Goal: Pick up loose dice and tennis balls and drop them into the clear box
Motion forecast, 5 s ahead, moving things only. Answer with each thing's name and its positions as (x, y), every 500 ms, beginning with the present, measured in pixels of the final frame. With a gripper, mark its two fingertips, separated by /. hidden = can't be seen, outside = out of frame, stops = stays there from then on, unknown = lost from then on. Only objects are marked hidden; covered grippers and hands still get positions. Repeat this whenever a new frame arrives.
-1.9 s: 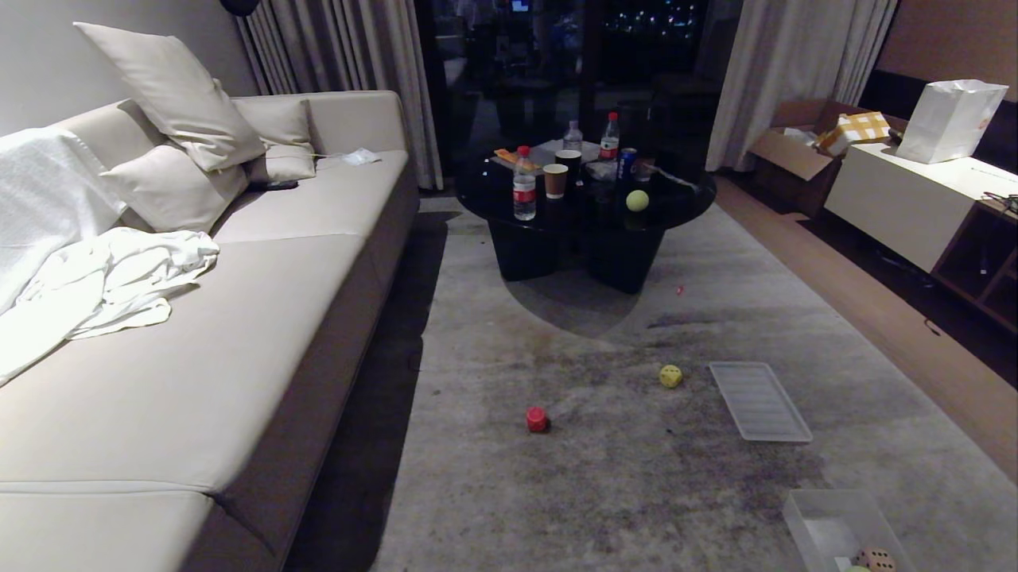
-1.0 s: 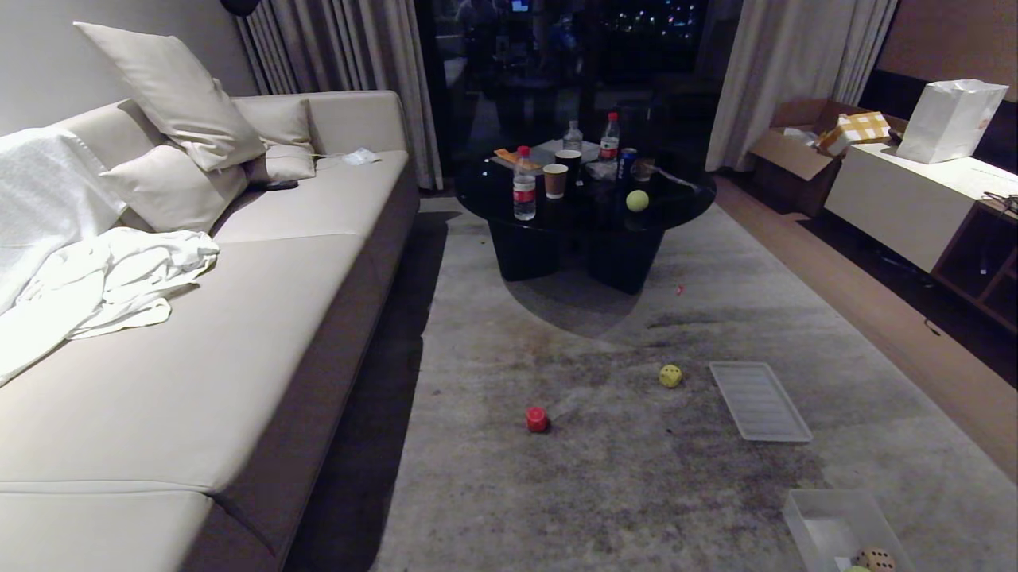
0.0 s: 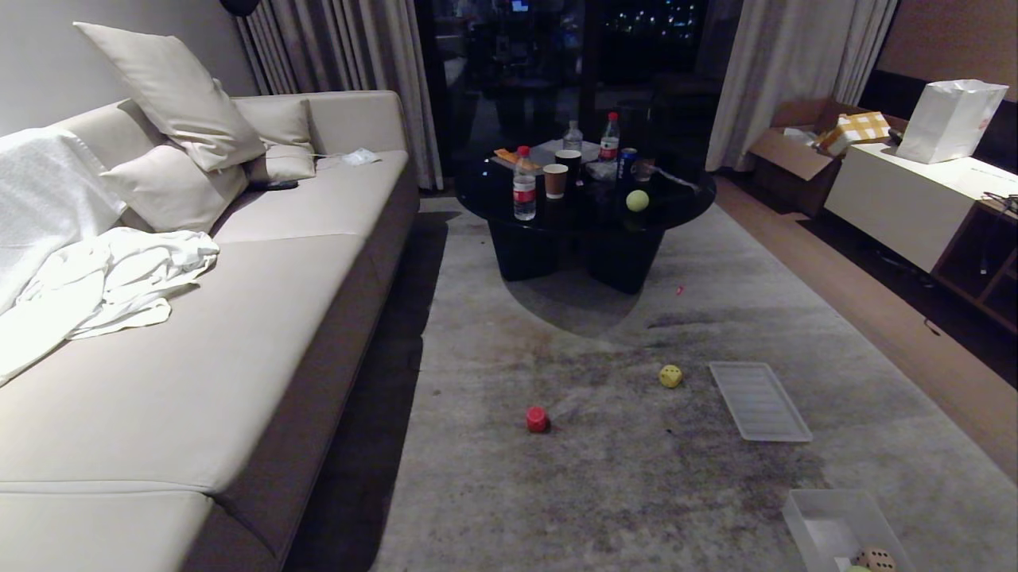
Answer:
red die: (538, 419) (538, 419) (537, 418) (536, 408) (536, 408) (536, 408) (537, 416) (539, 437) (542, 471) (545, 509) (547, 532)

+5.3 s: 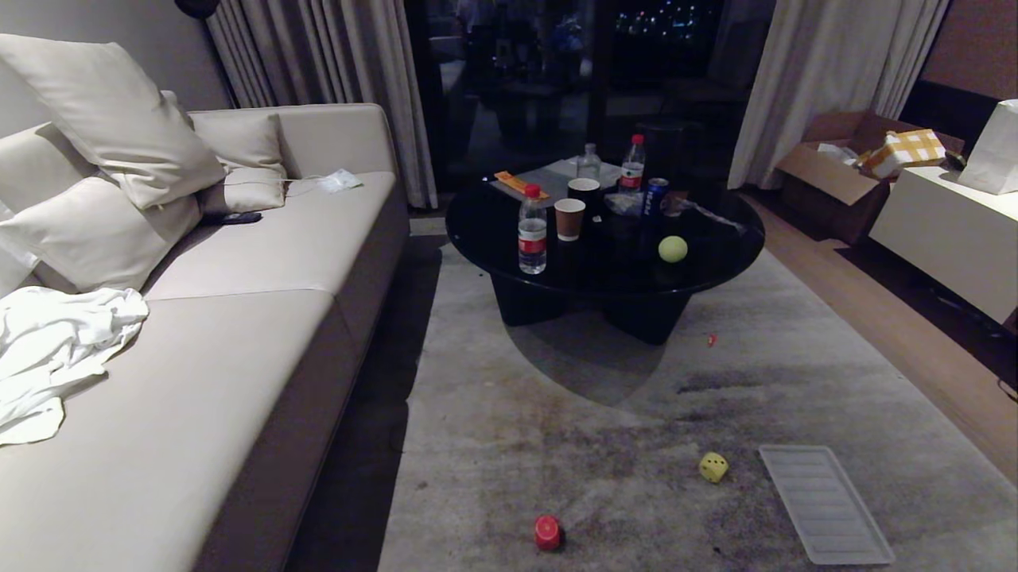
red die: (547, 532) (580, 531) (581, 520) (581, 509) (582, 488) (582, 466) (584, 447) (586, 427) (588, 413) (586, 403) (577, 394)

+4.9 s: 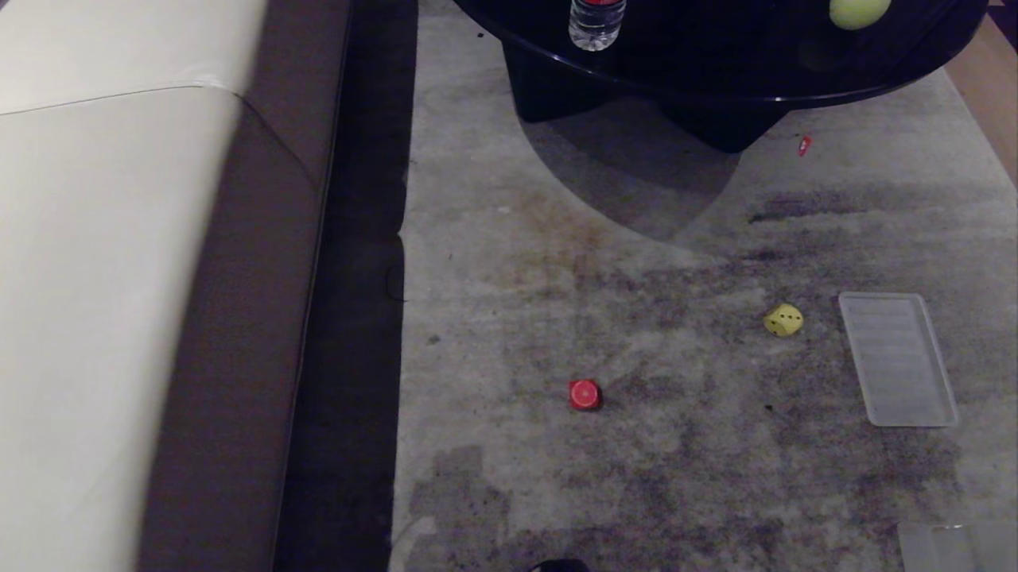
red die: (584, 394) (558, 396) (557, 396) (558, 385) (559, 373) (562, 362) stops
robot's right gripper: outside outside outside outside outside outside outside outside (916, 452)/(918, 452) (774, 430)/(775, 430) (705, 391)/(707, 391)

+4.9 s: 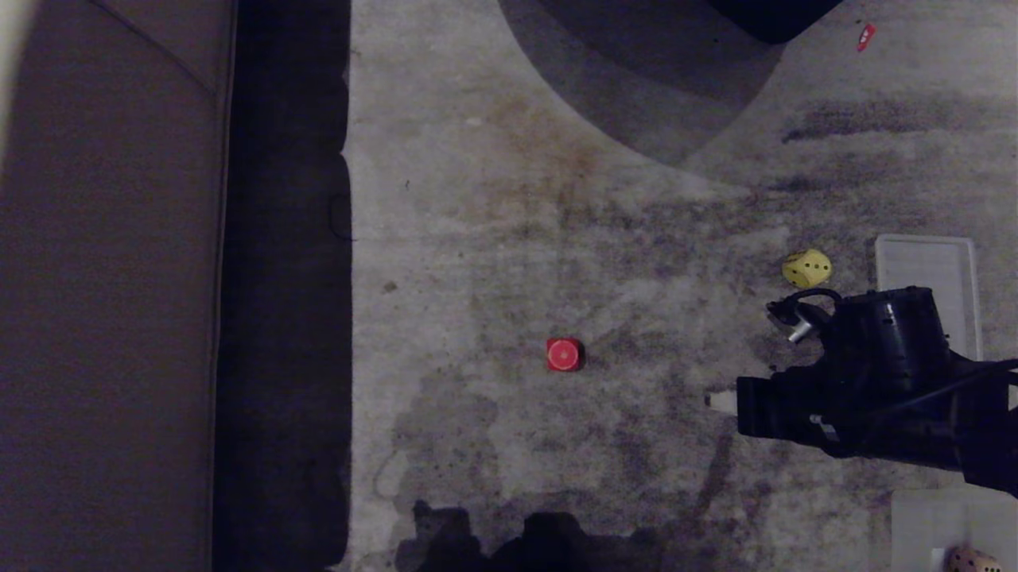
robot's right gripper: (713, 399)/(714, 399) (676, 357)/(677, 357) (656, 326)/(657, 326) (640, 307)/(641, 307) (627, 295)/(628, 295) (619, 293)/(620, 293) (606, 294)/(629, 295) (598, 306)/(641, 306) (596, 321)/(646, 318) (591, 334)/(644, 329) (583, 334)/(636, 328)

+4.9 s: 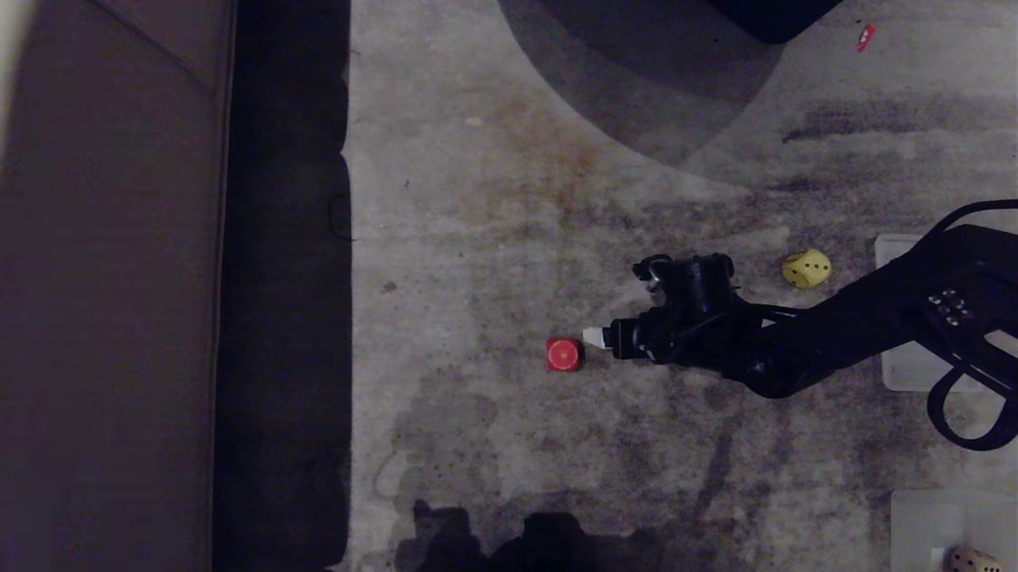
robot's right gripper: (584, 334)/(638, 328) (572, 324)/(626, 318) (567, 322)/(620, 316) (560, 326)/(612, 320) (560, 332)/(610, 327) (562, 341)/(611, 336) (562, 345)/(611, 339) (556, 357)/(606, 351) (553, 357)/(604, 349) stops

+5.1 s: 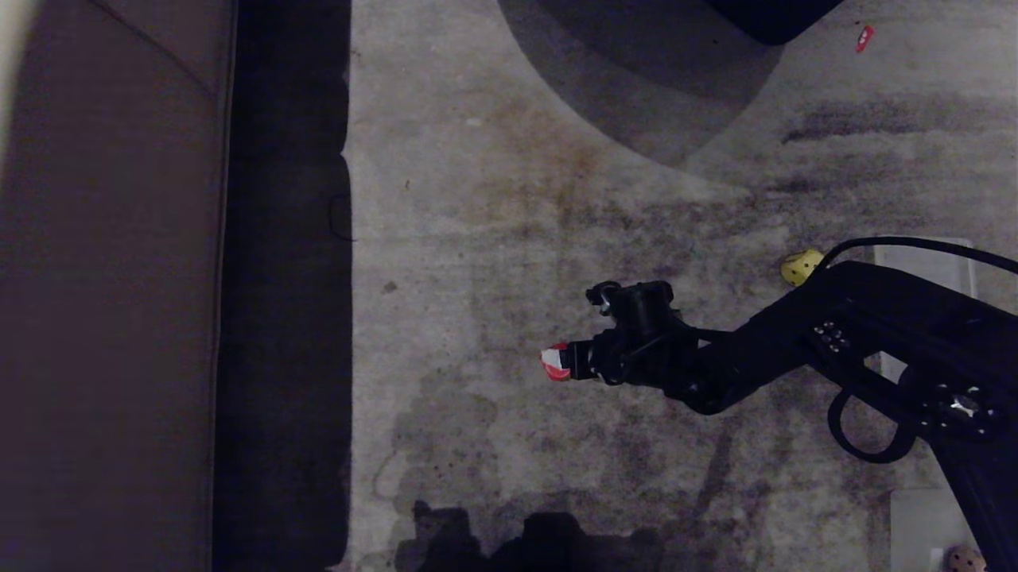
red die: (558, 361) (558, 361) (564, 362) (570, 363) (576, 364) (583, 358) (589, 352) (609, 346) (677, 337) (746, 327) (843, 363)
robot's right gripper: (544, 357)/(595, 348) (546, 362)/(596, 354) (550, 364)/(599, 356) (555, 367)/(603, 359) (567, 367)/(597, 360) (570, 362)/(600, 356) (572, 357)/(602, 352) (588, 338)/(619, 335) (631, 318)/(665, 316) (712, 310)/(752, 310) (807, 338)/(855, 340)

